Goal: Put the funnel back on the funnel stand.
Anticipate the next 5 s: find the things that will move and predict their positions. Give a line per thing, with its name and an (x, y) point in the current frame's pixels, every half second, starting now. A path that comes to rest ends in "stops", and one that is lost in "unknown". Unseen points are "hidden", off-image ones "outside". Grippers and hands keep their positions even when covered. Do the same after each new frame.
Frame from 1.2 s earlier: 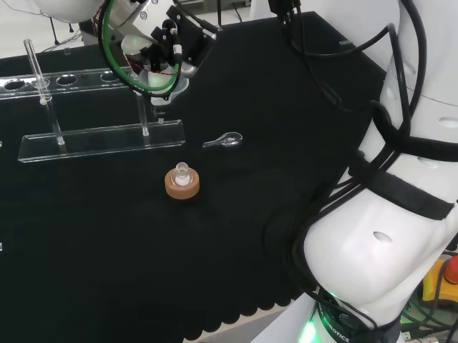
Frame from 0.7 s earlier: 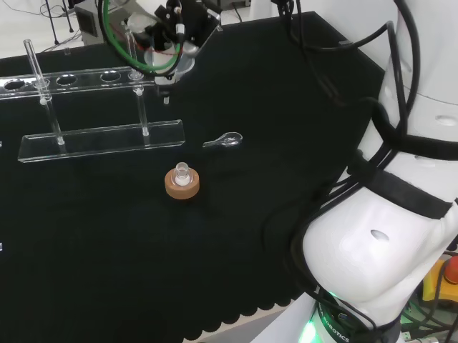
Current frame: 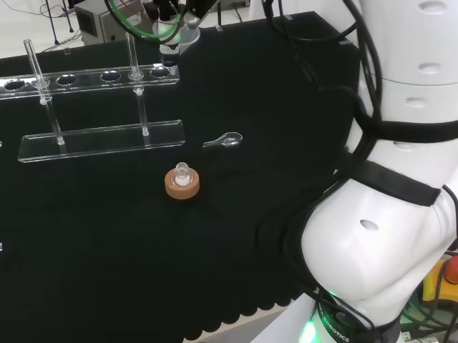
translucent plastic funnel: (178, 44) (174, 37) (172, 34) (169, 31) (171, 37) (170, 42) (165, 46) (165, 51) (164, 57) (160, 66) (159, 65)
robot's hand: (175, 46) (171, 40) (169, 37) (167, 34) (171, 43) (172, 45) (162, 47) (162, 54) (163, 60) (139, 34) (146, 35)

